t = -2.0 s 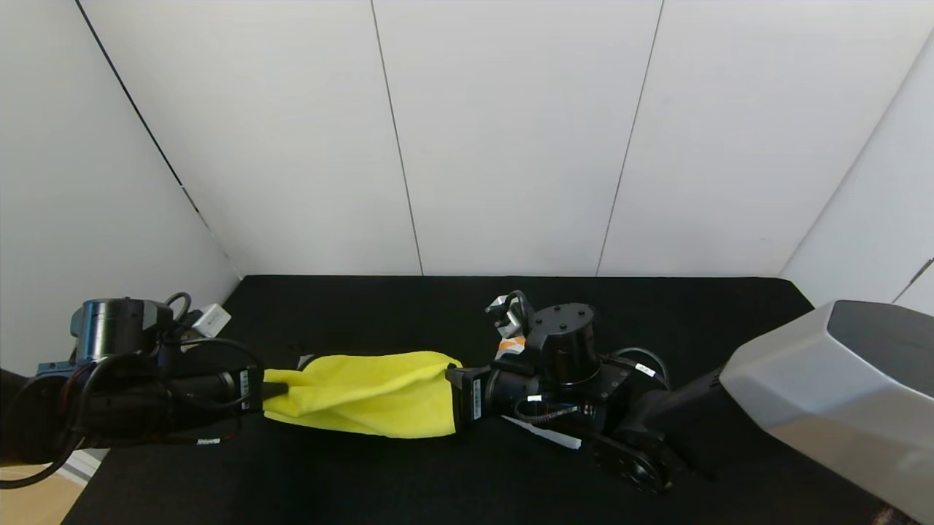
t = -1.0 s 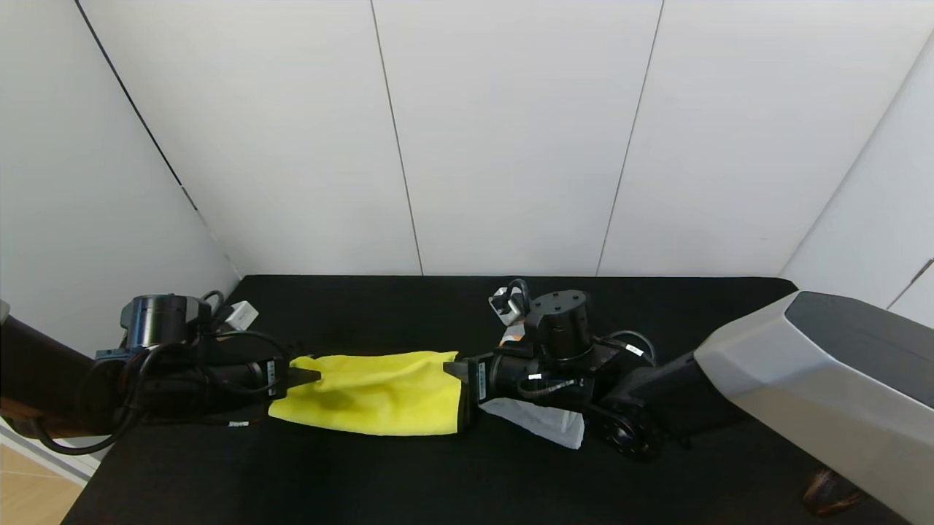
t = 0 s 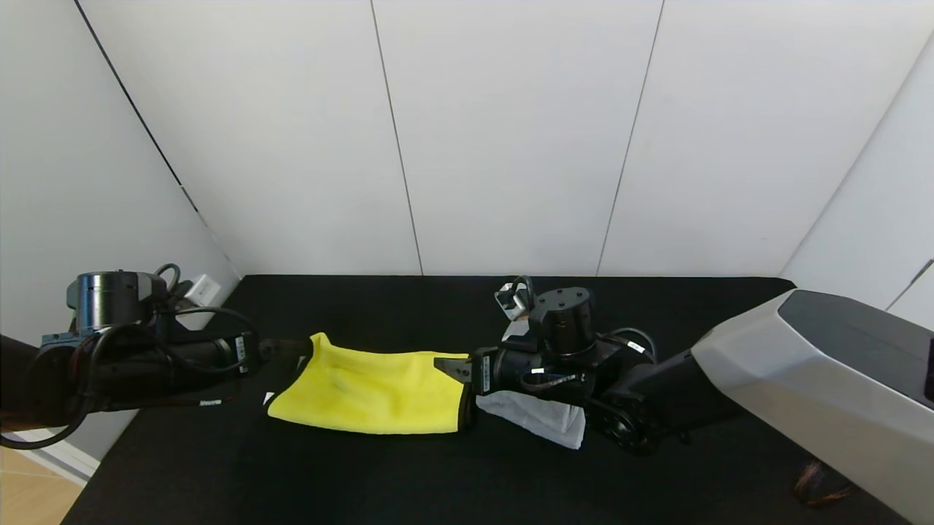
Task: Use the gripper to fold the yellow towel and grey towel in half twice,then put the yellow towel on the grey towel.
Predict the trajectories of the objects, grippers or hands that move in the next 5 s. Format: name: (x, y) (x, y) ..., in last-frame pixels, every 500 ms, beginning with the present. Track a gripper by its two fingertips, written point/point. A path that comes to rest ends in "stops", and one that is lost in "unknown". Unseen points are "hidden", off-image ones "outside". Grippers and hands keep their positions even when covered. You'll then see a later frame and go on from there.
robot's left gripper: (255, 367)/(304, 353) (244, 359)/(297, 345) (273, 370)/(319, 358) (275, 390)/(319, 376) (274, 399)/(320, 385) (275, 408)/(322, 395) (277, 422)/(325, 412) (256, 445)/(306, 433) (245, 431)/(295, 417) (269, 411)/(315, 401) (289, 407)/(333, 398)
robot's right gripper: (441, 362)/(482, 354) (433, 377)/(480, 364) (432, 386)/(480, 371) (433, 388)/(482, 372) stops

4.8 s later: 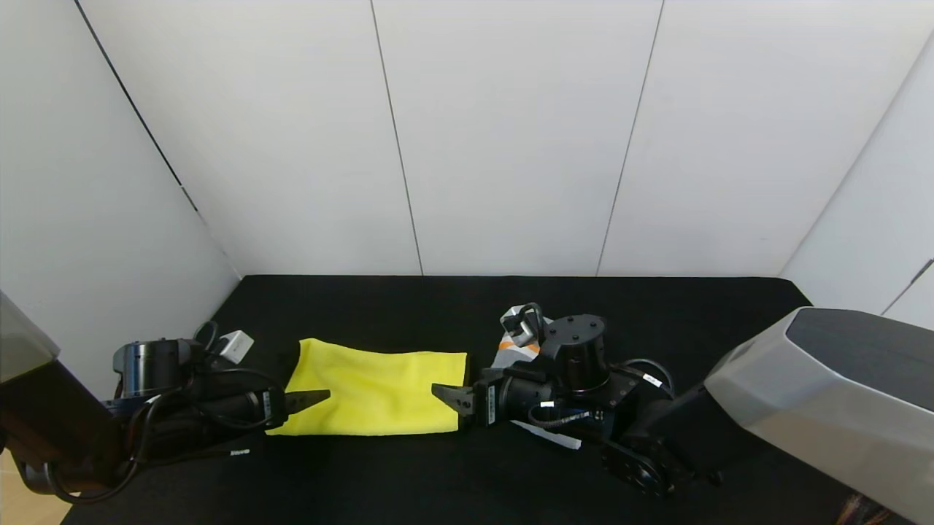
yellow towel: (368, 391) (371, 391) (372, 391) (370, 390) (340, 381) (321, 372) (337, 371) (351, 373) stops
robot's left gripper: (284, 408)/(328, 398) (291, 407)/(334, 397) (301, 407)/(320, 402) (306, 403)/(309, 403) (275, 387)/(278, 386) (245, 371)/(248, 370) (298, 354)/(302, 354) (343, 358)/(347, 358) (354, 367)/(369, 370) (352, 371)/(390, 379) (301, 344)/(350, 345)

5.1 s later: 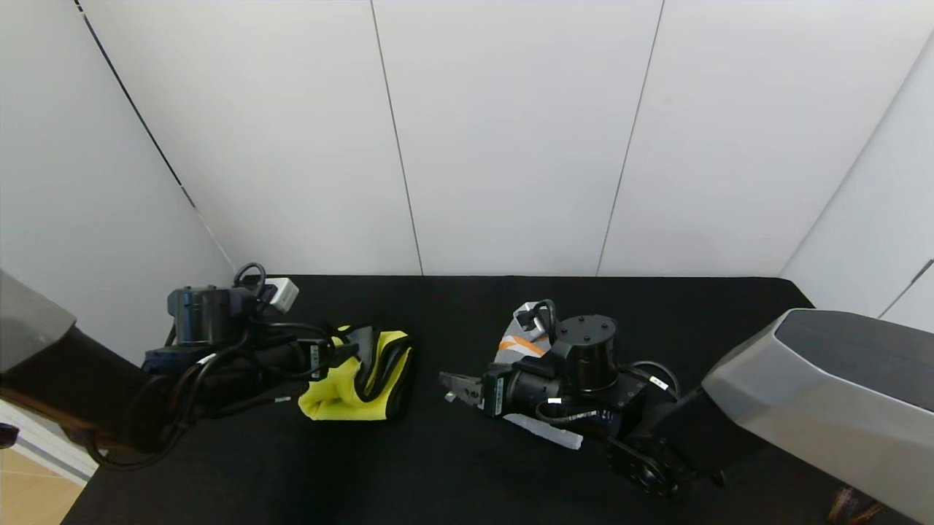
robot's left gripper: (304, 348)/(354, 349) (353, 362)/(403, 369) (386, 377)/(435, 381) (398, 391)/(444, 394) (398, 403)/(444, 405) (389, 389)/(435, 390) (328, 341)/(375, 333) (276, 348)/(323, 335) (297, 360)/(336, 341) (299, 370)/(337, 349) (296, 368)/(333, 347)
robot's right gripper: (446, 378)/(493, 368) (446, 378)/(493, 368) (451, 360)/(496, 351) (453, 360)/(497, 350) (454, 361)/(497, 351) (453, 362)/(497, 351) (446, 374)/(490, 363) (421, 364)/(471, 358) (373, 372)/(429, 364) (368, 394)/(423, 385) (364, 401)/(419, 392)

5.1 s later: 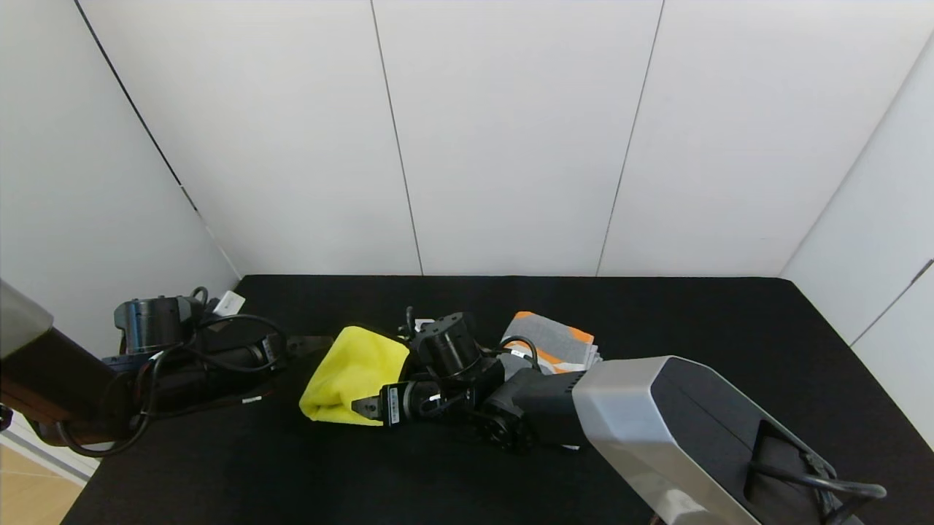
robot's left gripper: (295, 367)/(332, 346) (293, 364)/(330, 343) (293, 362)/(330, 342) (293, 363)/(330, 343) (294, 365)/(331, 344) (295, 364)/(332, 344) (306, 366)/(340, 345) (311, 361)/(342, 335) (316, 361)/(343, 331) (317, 368)/(344, 335) (327, 368)/(348, 333)
robot's right gripper: (361, 404)/(416, 394) (351, 414)/(405, 403) (343, 413)/(396, 400) (346, 411)/(398, 399) (352, 404)/(401, 394) (372, 399)/(386, 396) (376, 399)/(380, 398) (377, 397)/(381, 396) stops

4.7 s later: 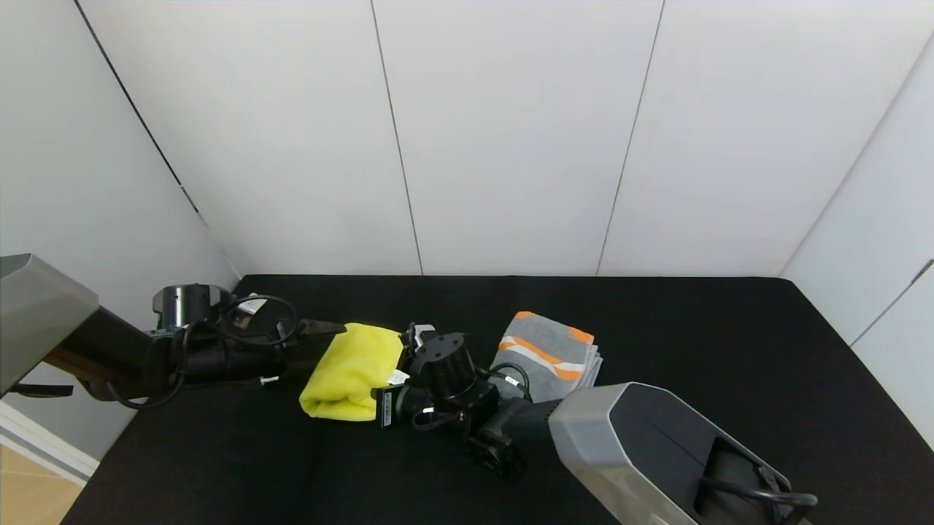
yellow towel: (358, 373) (359, 372) (361, 370) (361, 367) (362, 365) (361, 363) (357, 342) (382, 311) (426, 295) (477, 295) (505, 306)
robot's left gripper: (322, 368)/(347, 334) (333, 367)/(350, 330) (340, 367)/(352, 330) (341, 369)/(353, 332) (344, 359)/(349, 347) (346, 354)/(346, 351) (337, 336)/(338, 334) (350, 298)/(351, 296) (418, 295)/(419, 292) (450, 299)/(451, 296) (474, 307)/(475, 305)
robot's right gripper: (379, 392)/(383, 391) (380, 389)/(384, 389) (379, 386)/(383, 386) (380, 386)/(384, 385) (380, 386)/(384, 385) (379, 386)/(383, 385) (380, 362)/(384, 362) (409, 329)/(413, 328) (465, 308)/(469, 308) (518, 308)/(521, 309) (539, 327)/(542, 327)

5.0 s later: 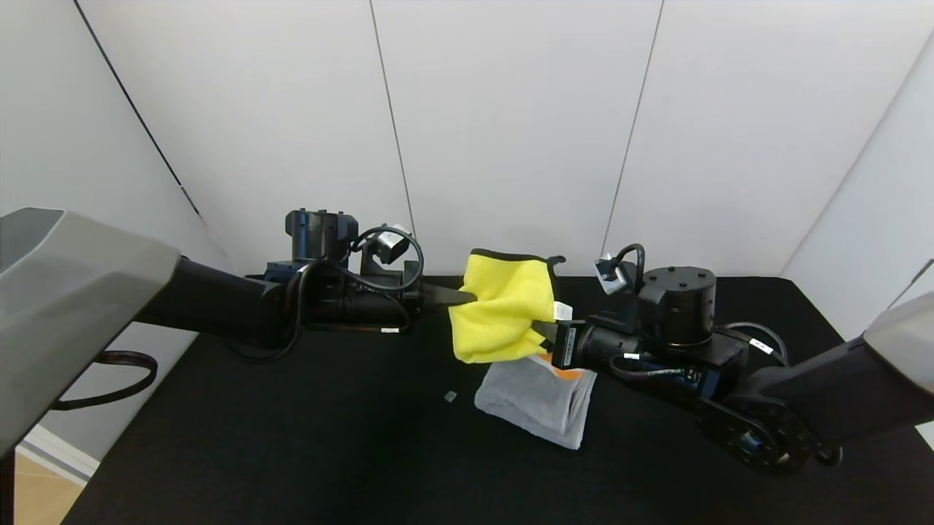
yellow towel: (505, 306) (517, 334) (522, 349) (525, 355) (525, 357) (526, 360) (527, 364) stops
robot's left gripper: (474, 307)/(475, 305) (491, 331)/(493, 329) (498, 343)/(499, 342) (498, 350)/(500, 349) (499, 350)/(501, 348) (499, 350)/(500, 349) (501, 351)/(503, 350) (504, 357)/(513, 351) (483, 351)/(501, 336) (458, 340)/(478, 320) (401, 315)/(418, 290)
robot's right gripper: (539, 327)/(542, 327) (547, 352)/(551, 352) (553, 370)/(557, 370) (557, 379)/(560, 379) (558, 381)/(561, 381) (555, 385)/(564, 384) (555, 375)/(585, 374) (561, 366)/(598, 369) (562, 352)/(602, 356) (548, 313)/(585, 313) (502, 288)/(531, 281)

